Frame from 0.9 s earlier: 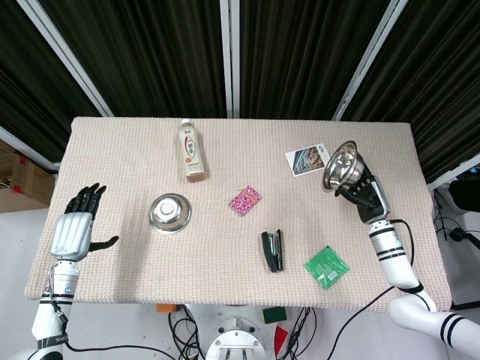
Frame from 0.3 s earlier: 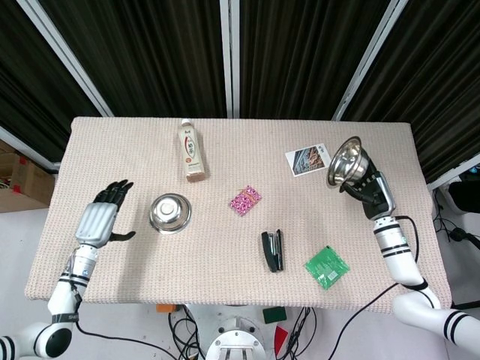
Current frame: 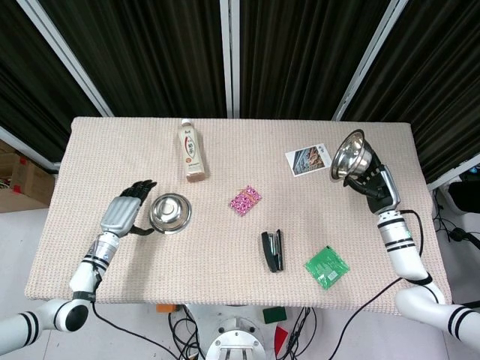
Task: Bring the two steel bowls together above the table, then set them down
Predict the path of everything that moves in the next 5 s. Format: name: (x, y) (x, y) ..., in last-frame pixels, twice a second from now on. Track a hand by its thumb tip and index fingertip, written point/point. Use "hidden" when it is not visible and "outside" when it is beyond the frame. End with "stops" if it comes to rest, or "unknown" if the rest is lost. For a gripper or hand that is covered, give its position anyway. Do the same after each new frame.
steel bowl: (170, 213) (170, 213) (172, 213) (173, 213) (171, 180) (199, 168) (217, 166) (223, 167) (220, 165) (220, 164) (210, 160)
steel bowl: (350, 156) (350, 157) (350, 157) (351, 157) (321, 171) (277, 170) (249, 168) (239, 167) (244, 165) (248, 162) (252, 159)
left hand: (153, 229)/(157, 183) (164, 231)/(172, 190) (169, 229)/(180, 194) (171, 229)/(180, 196) (173, 200)/(168, 160) (199, 191)/(192, 147) (218, 190)/(211, 144) (223, 191)/(217, 144) (220, 189)/(214, 143) (218, 188)/(213, 142) (209, 183)/(202, 138)
right hand: (347, 178)/(366, 146) (346, 178)/(367, 146) (346, 178)/(367, 147) (346, 178)/(367, 146) (316, 192)/(331, 158) (275, 191)/(287, 157) (248, 191)/(259, 155) (237, 192)/(247, 155) (242, 189)/(253, 153) (245, 187)/(258, 152) (251, 183)/(264, 150)

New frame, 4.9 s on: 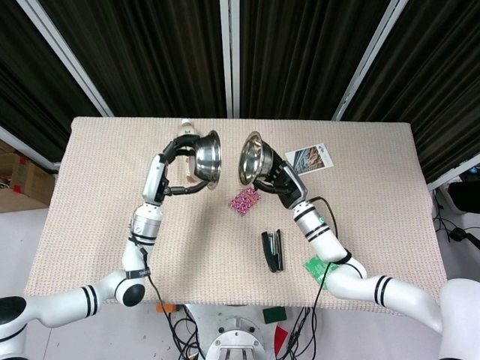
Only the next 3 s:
steel bowl: (208, 159) (221, 163) (223, 161) (162, 176) (132, 195) (144, 212) (148, 214)
steel bowl: (255, 158) (239, 162) (238, 160) (278, 174) (319, 196) (339, 218) (331, 220)
left hand: (207, 182)/(199, 137) (219, 184)/(213, 139) (222, 184)/(216, 139) (164, 197)/(158, 157) (134, 214)/(131, 178) (141, 226)/(138, 186) (142, 223)/(131, 176)
right hand: (255, 182)/(269, 149) (235, 188)/(247, 151) (234, 184)/(247, 150) (277, 197)/(282, 157) (320, 218)/(321, 175) (348, 238)/(350, 194) (350, 237)/(356, 188)

